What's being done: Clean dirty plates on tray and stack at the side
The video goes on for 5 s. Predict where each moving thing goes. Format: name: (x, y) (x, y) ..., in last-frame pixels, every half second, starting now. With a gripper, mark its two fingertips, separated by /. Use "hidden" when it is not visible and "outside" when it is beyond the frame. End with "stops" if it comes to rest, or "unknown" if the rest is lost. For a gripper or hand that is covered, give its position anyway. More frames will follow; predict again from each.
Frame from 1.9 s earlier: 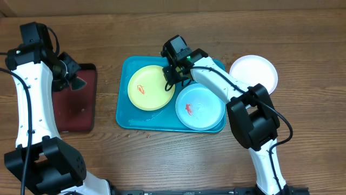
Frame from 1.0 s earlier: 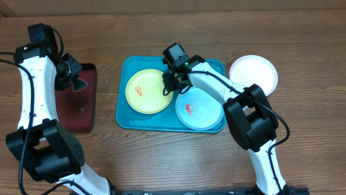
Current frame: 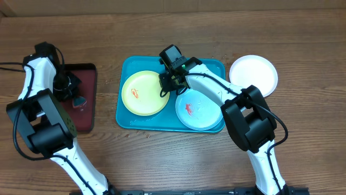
red and black sponge: (78, 101) (79, 102) (80, 103) (80, 103) (81, 99) (82, 96) (81, 93) (81, 94) (82, 97) (81, 95) (79, 92)
robot's left gripper: (72, 98)/(75, 95) (71, 101)/(78, 95) (73, 99)/(75, 98) (74, 100)/(75, 99) (78, 94)/(78, 94) (76, 96)/(76, 96) (72, 98)/(72, 98) (78, 85)/(78, 85) (69, 102)/(69, 102) (83, 90)/(83, 90) (76, 89)/(76, 89)

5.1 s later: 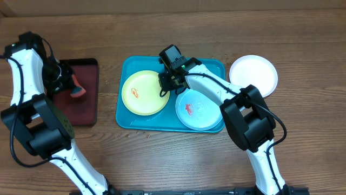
red and black sponge: (77, 89) (97, 80) (131, 80) (131, 83) (131, 86) (143, 88) (133, 93) (135, 86) (139, 88) (140, 96) (151, 94)
robot's left gripper: (73, 85)/(73, 85) (97, 77)/(97, 77) (131, 75)/(131, 75) (142, 85)/(142, 85) (129, 91)/(129, 91) (143, 85)/(143, 85) (133, 99)/(133, 99) (133, 76)/(133, 76) (141, 85)/(142, 85) (130, 87)/(130, 87) (149, 91)/(149, 91)

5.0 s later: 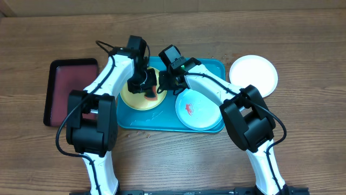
yellow plate: (143, 88) (143, 88) (143, 88) (144, 88) (147, 84) (149, 75) (152, 67) (160, 60) (191, 62) (247, 66) (256, 71)
red and black sponge: (151, 94) (130, 92) (149, 89) (124, 87) (96, 82) (83, 82) (78, 84) (74, 86) stops
robot's left gripper: (149, 91)/(149, 91) (129, 85)/(129, 85) (149, 85)/(149, 85) (125, 88)/(125, 88) (91, 74)/(91, 74) (71, 80)/(71, 80) stops
robot's right gripper: (168, 86)/(168, 86) (168, 86)/(168, 86) (168, 86)/(168, 86) (169, 85)/(169, 85) (172, 77)/(172, 77) (161, 54)/(161, 54) (157, 47)/(157, 47) (155, 58)/(155, 57) (216, 52)/(216, 52) (279, 68)/(279, 68) (282, 74)/(283, 75)

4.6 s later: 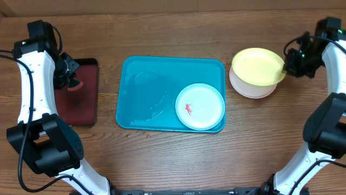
yellow plate: (258, 67) (256, 72) (254, 76) stops
light blue plate: (200, 107) (200, 107) (200, 107) (200, 107) (200, 107) (200, 107) (198, 107) (187, 101) (171, 94) (164, 92) (162, 93)
red and black sponge: (75, 84) (75, 83) (75, 84) (74, 90) (75, 93) (76, 93) (76, 93) (77, 92) (76, 91) (78, 93) (82, 95)
robot's left gripper: (70, 79)/(70, 79) (70, 79)/(70, 79) (69, 74)/(69, 74) (66, 87)/(66, 86) (69, 89)/(69, 89) (70, 88)/(71, 88) (71, 88)/(71, 88) (72, 88)/(72, 88) (72, 88)/(72, 88) (75, 88)/(75, 88) (78, 92)/(78, 91)
robot's right gripper: (284, 73)/(284, 73) (280, 74)/(284, 75) (262, 71)/(269, 75) (216, 80)/(229, 77) (214, 96)/(225, 88) (216, 100)/(223, 96) (218, 103)/(222, 100) (212, 96)/(212, 96) (190, 90)/(190, 90) (186, 90)/(186, 90) (186, 91)/(186, 91)

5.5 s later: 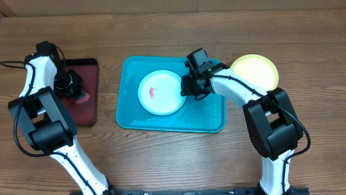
red and black sponge: (82, 97) (79, 97) (80, 97) (79, 96) (80, 80) (100, 73) (137, 72) (148, 81) (152, 94) (158, 94) (159, 98)
robot's left gripper: (75, 95)/(77, 93) (74, 93)/(74, 93) (76, 94)/(76, 94) (73, 91)/(73, 91) (78, 78)/(78, 78) (94, 68)/(94, 68) (134, 69)/(134, 69) (164, 82)/(164, 82) (158, 95)/(158, 95) (155, 84)/(155, 84) (165, 97)/(165, 97)

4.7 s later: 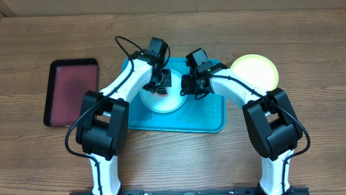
red and black sponge: (161, 91) (158, 102) (149, 87) (163, 95) (161, 95) (162, 97) (170, 103) (164, 103) (158, 103) (163, 96) (161, 88)
robot's left gripper: (162, 86)/(162, 86) (156, 98)/(156, 98) (147, 80)/(148, 80) (165, 91)/(165, 91) (151, 95)/(151, 95) (171, 90)/(172, 90) (165, 100)/(165, 100) (159, 83)/(159, 83) (156, 98)/(157, 98) (164, 81)/(165, 81) (154, 92)/(154, 92)

